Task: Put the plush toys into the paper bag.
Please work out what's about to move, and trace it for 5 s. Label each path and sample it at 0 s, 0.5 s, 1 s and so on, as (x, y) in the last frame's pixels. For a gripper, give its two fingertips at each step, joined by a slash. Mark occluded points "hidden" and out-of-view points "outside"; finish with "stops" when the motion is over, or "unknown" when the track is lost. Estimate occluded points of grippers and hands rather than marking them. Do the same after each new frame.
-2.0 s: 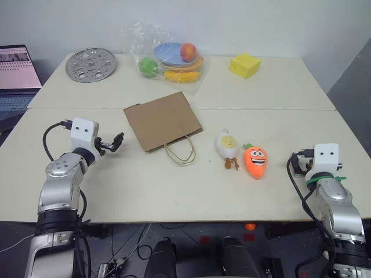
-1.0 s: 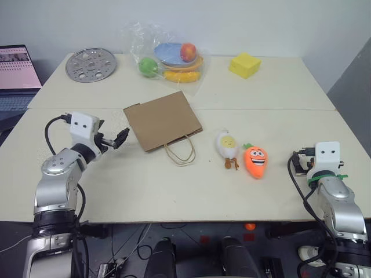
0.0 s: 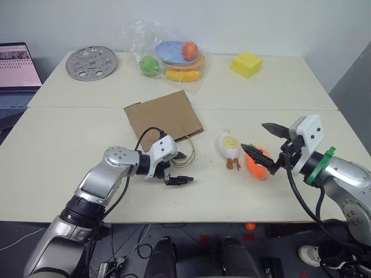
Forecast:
brown paper bag: (164, 122) (164, 122) (168, 125) (168, 121) (168, 120) (166, 123) (158, 113) stops
white egg plush toy: (228, 148) (228, 148) (228, 148) (228, 148) hidden (228, 148) (228, 148) (227, 148) (226, 147) (215, 142) (198, 134)
left gripper: (194, 179)/(186, 156) (198, 187)/(191, 165) (195, 175)/(194, 172) (193, 132)/(192, 129) (190, 116)/(189, 114) (168, 85)/(168, 83) (152, 28)/(151, 25) (160, 58)/(159, 56) (165, 75)/(165, 73) (168, 79)/(167, 77) (171, 81)/(170, 79)
right gripper: (241, 144)/(261, 125) (243, 142)/(265, 124) (244, 140)/(267, 122) (228, 141)/(245, 127) (188, 131)/(192, 129) (176, 141)/(180, 138) (176, 141)/(180, 138) (193, 146)/(204, 139) (211, 152)/(229, 140) (207, 147)/(223, 135) (194, 137)/(205, 126)

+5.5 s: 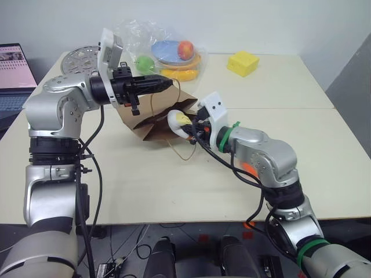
brown paper bag: (158, 114) (160, 114) (163, 115) (167, 116) (172, 118) (173, 118) (173, 118) (174, 118) (173, 117) (174, 116) (176, 117)
white egg plush toy: (181, 125) (175, 124) (170, 124) (168, 126) (171, 128) (173, 129) (174, 129) (174, 129) (174, 128) (176, 129) (178, 126)
orange carrot plush toy: (255, 161) (255, 161) (255, 161) (255, 161) (254, 160) (240, 153) (218, 143) (195, 132) (186, 119) stops
left gripper: (173, 83)/(173, 81) (175, 82)/(174, 79) (176, 80)/(176, 77) (177, 79)/(177, 76) (179, 85)/(179, 83) (181, 86)/(181, 84) (182, 85)/(181, 83) (182, 84)/(181, 82) (184, 85)/(183, 83) (184, 88)/(184, 86) (178, 85)/(177, 83)
right gripper: (180, 127)/(187, 118) (172, 127)/(181, 115) (164, 127)/(176, 114) (167, 127)/(184, 112) (232, 158)/(254, 147) (232, 162)/(252, 152) (217, 152)/(229, 144) (201, 142)/(206, 136) (189, 126)/(193, 118) (185, 127)/(196, 114) (190, 128)/(203, 117)

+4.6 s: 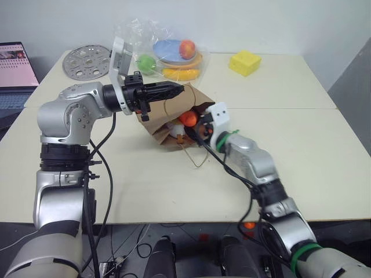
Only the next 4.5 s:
brown paper bag: (174, 116) (177, 118) (180, 120) (183, 122) (174, 128) (182, 127) (182, 127) (184, 127) (186, 127) (196, 115)
white egg plush toy: (177, 129) (178, 126) (178, 121) (179, 116) hidden hidden hidden hidden hidden hidden
orange carrot plush toy: (187, 117) (188, 117) (189, 118) (190, 118) (181, 118) (185, 122) (185, 122) (186, 122) (189, 119) (200, 105)
left gripper: (184, 89)/(184, 86) (176, 84)/(176, 81) (167, 77)/(166, 75) (157, 71)/(157, 69) (163, 69)/(162, 67) (166, 100)/(162, 94) (155, 123)/(138, 106) (178, 140)/(156, 124) (171, 129)/(164, 123) (175, 114)/(173, 112)
right gripper: (185, 129)/(198, 114) (190, 127)/(202, 117) (191, 122)/(198, 116) (192, 116)/(194, 114) (198, 101)/(200, 99) (213, 110)/(220, 104) (228, 109)/(245, 90) (219, 126)/(226, 93) (224, 120)/(233, 89) (247, 107)/(260, 80)

